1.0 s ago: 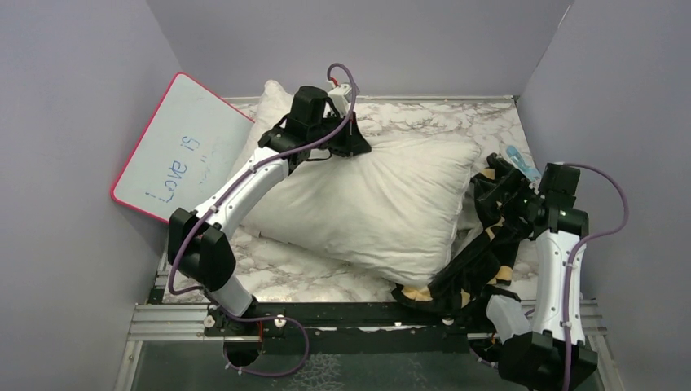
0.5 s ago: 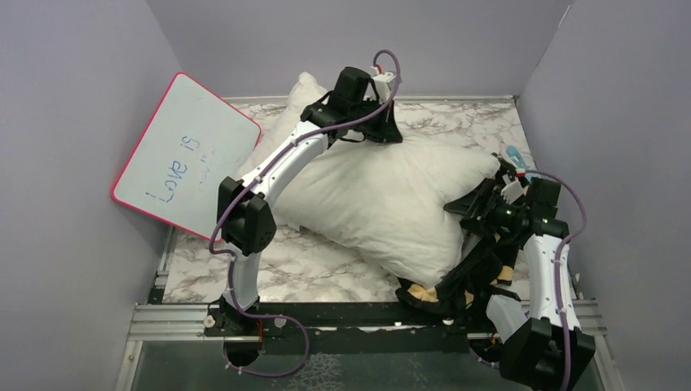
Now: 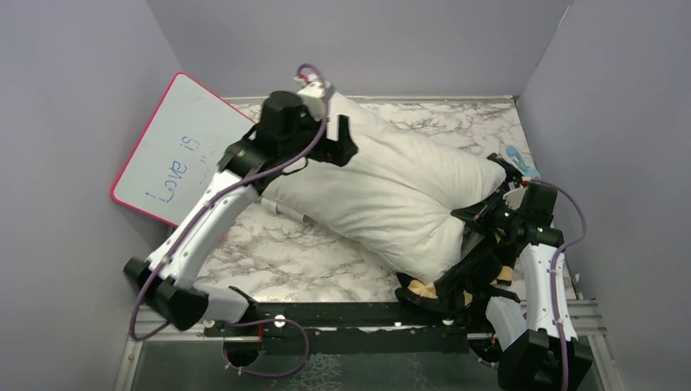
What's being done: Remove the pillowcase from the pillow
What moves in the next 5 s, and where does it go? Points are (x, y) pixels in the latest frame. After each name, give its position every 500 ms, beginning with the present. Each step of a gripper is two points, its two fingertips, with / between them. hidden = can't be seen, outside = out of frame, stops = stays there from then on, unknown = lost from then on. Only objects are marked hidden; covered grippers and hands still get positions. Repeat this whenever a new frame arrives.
white pillow: (374, 183) (373, 179) (357, 154) stops
black patterned pillowcase: (477, 252) (477, 252) (468, 244) (468, 245) (476, 241) (499, 226) (511, 226) (512, 227) (512, 227) (513, 217) (517, 186)
robot's left gripper: (328, 140)/(357, 149) (305, 217)/(331, 212) (347, 213)/(347, 212) (370, 222)/(379, 225) (388, 248)/(401, 256) (367, 221)/(388, 230) (344, 206)/(366, 210) (343, 209)/(365, 213) stops
robot's right gripper: (455, 214)/(455, 214) (455, 210)/(455, 210) (444, 156)/(448, 159) (481, 173)/(504, 189) (467, 236)/(478, 246) (529, 177)/(529, 177) (562, 177)/(562, 177) (469, 230)/(475, 234) (460, 228)/(477, 238) (477, 235)/(477, 235) (531, 150)/(531, 150)

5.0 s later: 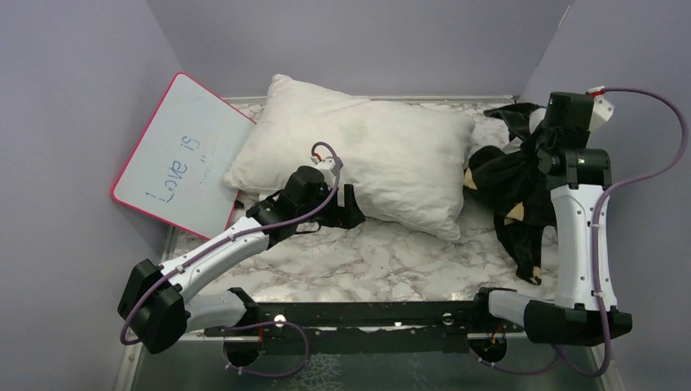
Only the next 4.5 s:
white pillow: (356, 156) (356, 156) (356, 156) (356, 156) (356, 157) (363, 156) (357, 170) (353, 177) stops
black patterned pillowcase: (517, 184) (513, 217) stops
robot's left gripper: (343, 214)/(365, 218) (342, 215)/(364, 219) (342, 214)/(364, 219) (304, 159)/(333, 161) (245, 159)/(272, 150) (279, 177)/(279, 177) (270, 204)/(275, 202) (243, 178)/(268, 169) (257, 178)/(281, 171) (239, 170)/(269, 160)
robot's right gripper: (535, 146)/(535, 146) (534, 227)/(534, 228) (517, 195)/(535, 211) (477, 179)/(497, 195) (434, 195)/(447, 204) (446, 188)/(449, 189) (449, 180)/(453, 182) (453, 159)/(476, 165) (436, 189)/(452, 195) (450, 155)/(475, 157)

